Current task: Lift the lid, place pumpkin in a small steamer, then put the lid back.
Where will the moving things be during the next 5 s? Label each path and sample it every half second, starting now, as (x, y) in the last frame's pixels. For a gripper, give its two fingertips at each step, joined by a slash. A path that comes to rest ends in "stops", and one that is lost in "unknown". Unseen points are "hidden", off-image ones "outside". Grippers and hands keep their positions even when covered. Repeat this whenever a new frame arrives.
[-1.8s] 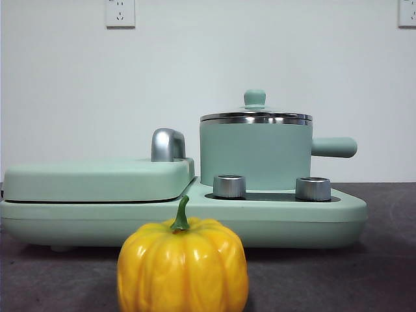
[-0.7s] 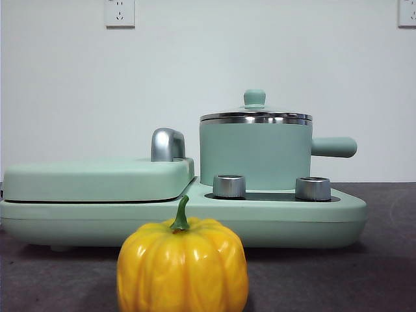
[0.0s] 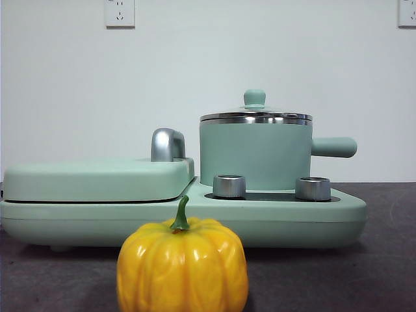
left gripper: outside outside (55, 27)/(58, 23) (93, 48)/(96, 44) (108, 31)/(122, 21) (135, 35)/(150, 24) (184, 61)/(200, 53) (225, 81)/(243, 75) (240, 87)/(259, 82) (246, 94)/(266, 90) (250, 100)/(271, 97)
right gripper: outside outside (411, 10)/(415, 14) (389, 29)/(395, 33) (374, 27)/(397, 34) stops

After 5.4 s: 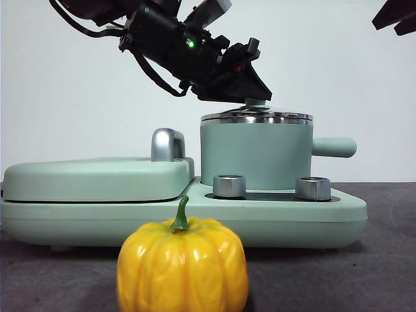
glass lid with green knob: (256, 112) (255, 105) (236, 84) (184, 67) (126, 56) (78, 52) (55, 45) (51, 41) stops
small yellow pumpkin: (183, 269) (183, 269) (183, 269) (183, 269) (183, 269) (183, 269) (183, 269) (183, 269) (181, 270) (177, 272) (219, 212)
left gripper: (251, 101)/(270, 97) (249, 91)/(268, 87) (231, 66)/(251, 62) (181, 47)/(202, 43) (127, 36)/(148, 32) (81, 32)/(102, 29) (57, 25)/(78, 22) (52, 21)/(74, 18) stops
right gripper: (374, 26)/(396, 33) (374, 26)/(396, 33) (374, 26)/(396, 33) (369, 24)/(391, 32) (355, 22)/(374, 32) (317, 43)/(332, 56) (264, 96)/(277, 104) (214, 157)/(222, 159) (186, 226)/(197, 214) (171, 281)/(189, 257) (207, 203)/(242, 193)

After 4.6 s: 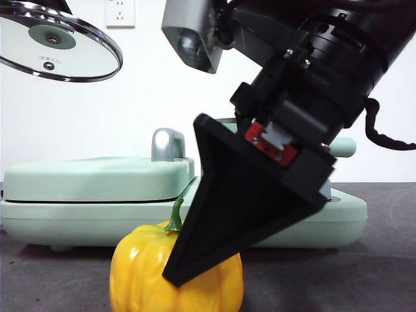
small yellow pumpkin: (176, 272) (226, 201) (276, 124) (313, 39) (285, 47) (262, 90) hidden hidden hidden hidden hidden
right gripper: (170, 281)/(188, 257) (213, 190)/(251, 182) (256, 95)/(313, 103) (288, 11)/(351, 26) (263, 28)/(318, 38) (241, 77)/(289, 82) (236, 124)/(279, 125) (235, 151)/(275, 151) (229, 152)/(268, 153) (236, 72)/(274, 80) (248, 9)/(283, 22)

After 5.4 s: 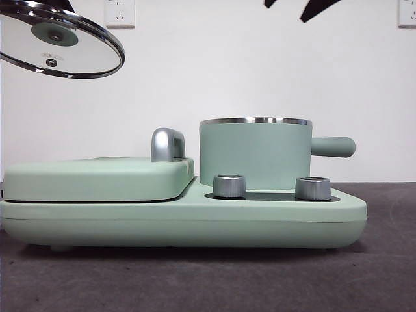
glass lid with green knob: (53, 39) (70, 33) (126, 34) (189, 46) (228, 72) (241, 87) (249, 106) (253, 107) (254, 108) (255, 110) (256, 112)
left gripper: (55, 18)/(76, 15) (71, 10)/(93, 6) (127, 11)/(148, 6) (183, 25)/(203, 20) (221, 55)/(241, 49) (234, 72)/(254, 66) (241, 91)/(261, 86) (246, 92)/(266, 87) (248, 94)/(267, 89) (249, 97)/(269, 93) (250, 100)/(270, 96)
right gripper: (267, 6)/(304, 20) (314, 24)/(353, 40) (360, 18)/(396, 36) (395, 7)/(415, 27) (406, 24)/(415, 43) outside outside outside outside outside outside

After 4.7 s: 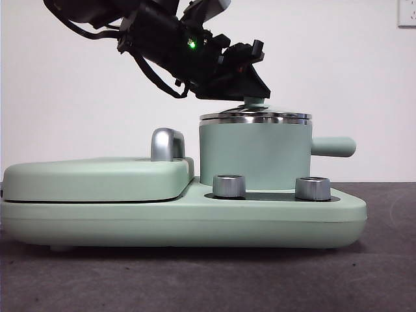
left gripper: (250, 99)/(270, 96) (250, 101)/(270, 97) (250, 101)/(270, 97) (249, 101)/(269, 98) (244, 99)/(272, 93) (219, 72)/(248, 57) (155, 75)/(185, 55) (74, 84)/(107, 62) (0, 79)/(32, 55) outside outside
right gripper: outside outside outside outside outside outside outside (386, 38)/(410, 56) (347, 51)/(384, 68) (339, 56)/(357, 65) (333, 59)/(338, 62)

